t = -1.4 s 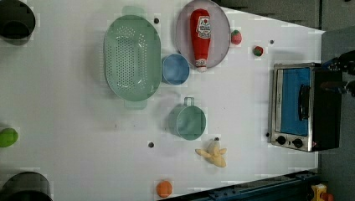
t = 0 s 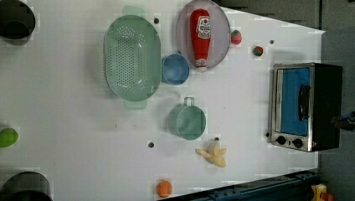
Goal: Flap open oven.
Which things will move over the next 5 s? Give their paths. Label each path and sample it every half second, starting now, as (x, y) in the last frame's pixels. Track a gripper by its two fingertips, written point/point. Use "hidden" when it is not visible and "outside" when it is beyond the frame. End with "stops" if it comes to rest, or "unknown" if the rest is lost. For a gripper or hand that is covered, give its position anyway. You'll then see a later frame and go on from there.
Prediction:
blue oven door with black handle: (295, 102) (295, 102) (295, 102) (295, 102) (295, 102) (292, 101) (289, 101) (281, 101) (268, 100) (265, 100) (265, 100)
robot gripper: (332, 122)/(332, 119) (332, 116)/(332, 113) (330, 111)/(330, 108) (318, 108)/(318, 106) (307, 106)/(307, 104) (299, 106)/(299, 103) (290, 105)/(290, 102) (275, 104)/(275, 101) (257, 104)/(257, 100) (255, 103)/(255, 100) (263, 92)/(263, 89)

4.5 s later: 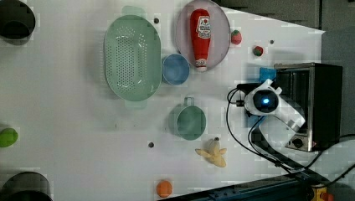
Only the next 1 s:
robot gripper: (255, 104)/(255, 100) (262, 92)/(263, 89) (277, 96)/(278, 93)

